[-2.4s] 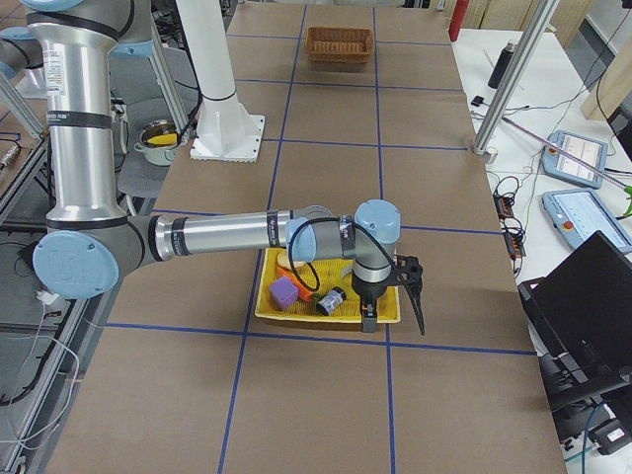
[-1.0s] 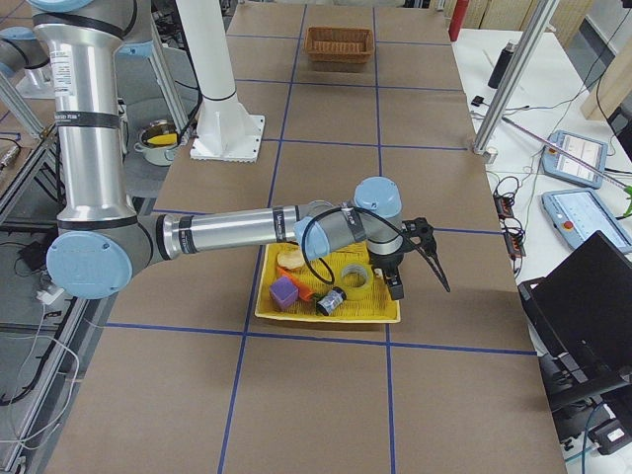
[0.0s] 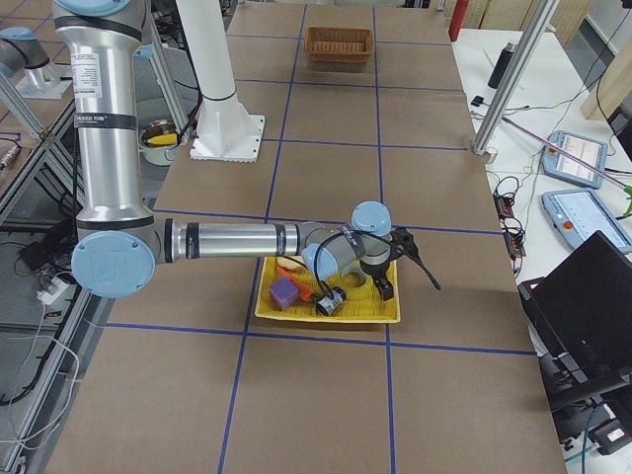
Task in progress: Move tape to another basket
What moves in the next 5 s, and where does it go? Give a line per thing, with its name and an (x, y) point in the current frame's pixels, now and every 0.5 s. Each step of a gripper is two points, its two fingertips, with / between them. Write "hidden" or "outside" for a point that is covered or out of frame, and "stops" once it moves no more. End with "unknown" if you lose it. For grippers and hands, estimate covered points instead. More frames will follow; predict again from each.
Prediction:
yellow tape roll: (355, 281) (355, 281) (355, 281) (357, 280) (364, 271) (371, 261) (386, 232) (395, 197) (393, 164) (384, 139) (377, 122)
robot's left gripper: outside outside outside outside outside outside outside outside outside outside (394, 3)/(391, 8)
robot's right gripper: (369, 270)/(383, 296) (359, 272)/(373, 296) (355, 284)/(365, 302) (357, 287)/(362, 295) (365, 281)/(368, 287) (379, 264)/(383, 270) (399, 230)/(402, 235) (401, 201)/(405, 206) (393, 164)/(396, 169) (383, 138)/(385, 143) (378, 128)/(380, 133)

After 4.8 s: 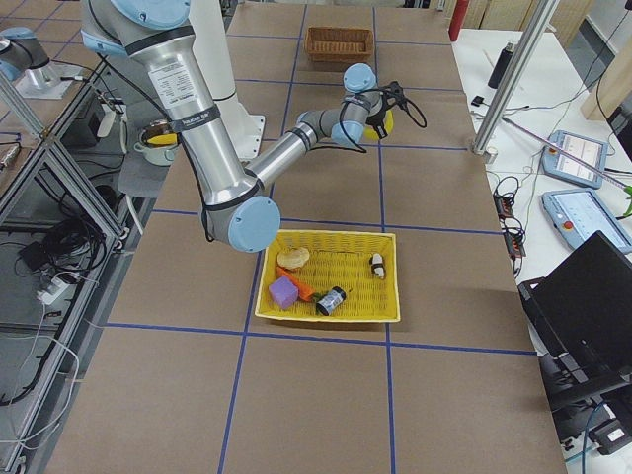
yellow tape roll: (378, 124) (376, 119) (374, 114) (371, 107) (367, 99) (363, 95) (359, 90) (355, 87) (353, 85) stops
robot's left gripper: outside/(387, 1) (398, 11)/(396, 19) (402, 37)/(400, 41) (386, 52)/(382, 50) (366, 64)/(360, 58) (361, 71)/(355, 64) (361, 75)/(355, 68) stops
robot's right gripper: (379, 130)/(382, 135) (377, 126)/(379, 130) (375, 120)/(377, 125) (371, 112)/(373, 117) (368, 103)/(370, 107) (364, 96)/(366, 101) (359, 95)/(361, 100) (357, 93)/(359, 98) (356, 83)/(360, 94) (357, 75)/(361, 90) (353, 79)/(359, 98)

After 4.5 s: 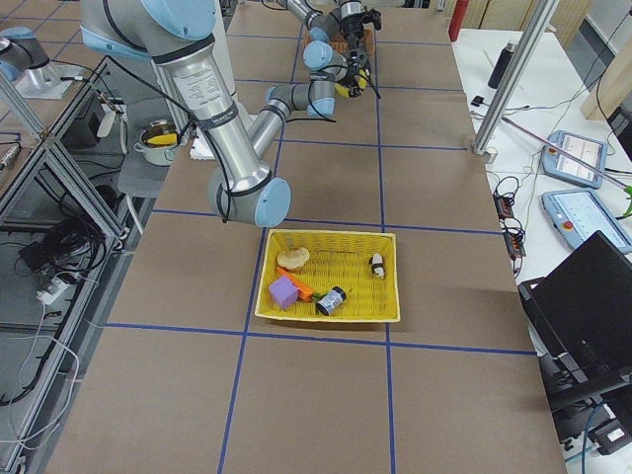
yellow tape roll: (351, 82) (351, 81) (352, 81) (354, 67) (354, 50) (354, 34) (352, 23) (347, 25) (349, 27) (351, 31) (352, 35)
robot's left gripper: (359, 77)/(356, 73) (359, 77)/(356, 72) (360, 77)/(357, 72) (369, 66)/(367, 62) (378, 39)/(374, 37) (370, 20)/(365, 20) (358, 19)/(353, 20) (354, 21)/(349, 22) stops
robot's right gripper: (357, 75)/(361, 90) (353, 79)/(359, 98) (349, 83)/(356, 106) (359, 108)/(363, 131) (382, 147)/(387, 167) (388, 191)/(399, 211) (378, 231)/(393, 254) (374, 247)/(389, 273) stops

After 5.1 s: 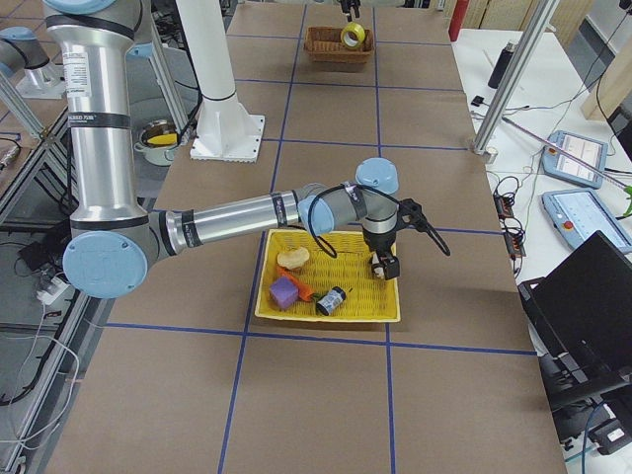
robot's left gripper: (357, 22)/(351, 25) (364, 19)/(356, 24) (369, 10)/(362, 16) outside/(367, 5) outside outside stops
robot's right gripper: (374, 252)/(388, 277) (375, 254)/(390, 280) (376, 261)/(390, 289) (377, 264)/(390, 292) (374, 268)/(387, 296) (365, 275)/(376, 305) (348, 295)/(354, 327) (344, 307)/(348, 340) stops

